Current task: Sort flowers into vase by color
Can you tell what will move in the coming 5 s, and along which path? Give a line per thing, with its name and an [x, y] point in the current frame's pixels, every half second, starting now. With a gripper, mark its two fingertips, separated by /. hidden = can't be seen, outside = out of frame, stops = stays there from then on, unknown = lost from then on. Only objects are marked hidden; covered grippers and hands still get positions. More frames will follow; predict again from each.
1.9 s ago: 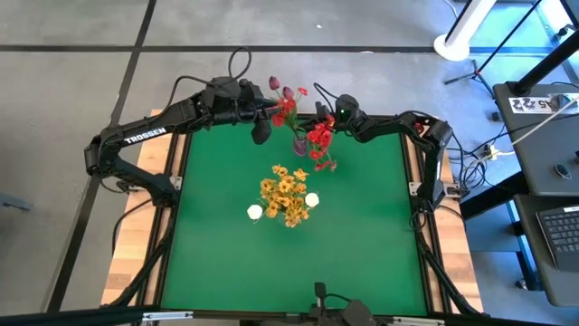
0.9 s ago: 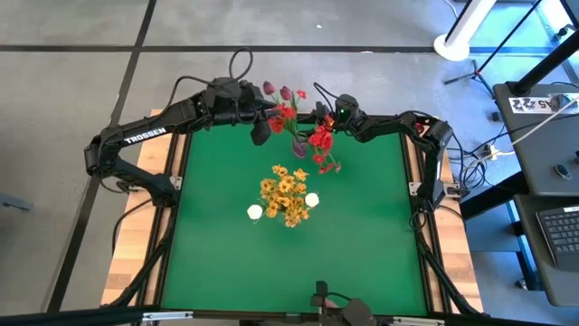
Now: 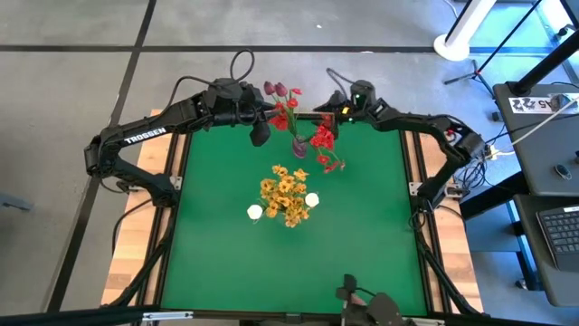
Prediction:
robot's left gripper: [275, 109]/[277, 114] [251, 93]/[254, 99] [222, 108]/[225, 112] [224, 131]/[225, 136] [199, 140]/[199, 146] [205, 153]/[205, 155] [213, 156]/[213, 156] [218, 159]/[218, 159] [222, 159]/[222, 159] [225, 164]/[225, 164] [228, 168]/[228, 168]
robot's right gripper: [311, 122]/[313, 112] [343, 95]/[352, 83] [354, 112]/[358, 104] [361, 137]/[361, 136] [365, 166]/[365, 165] [382, 181]/[382, 180] [398, 176]/[398, 176] [381, 180]/[381, 180] [379, 172]/[379, 172] [372, 177]/[372, 177] [366, 184]/[366, 184]

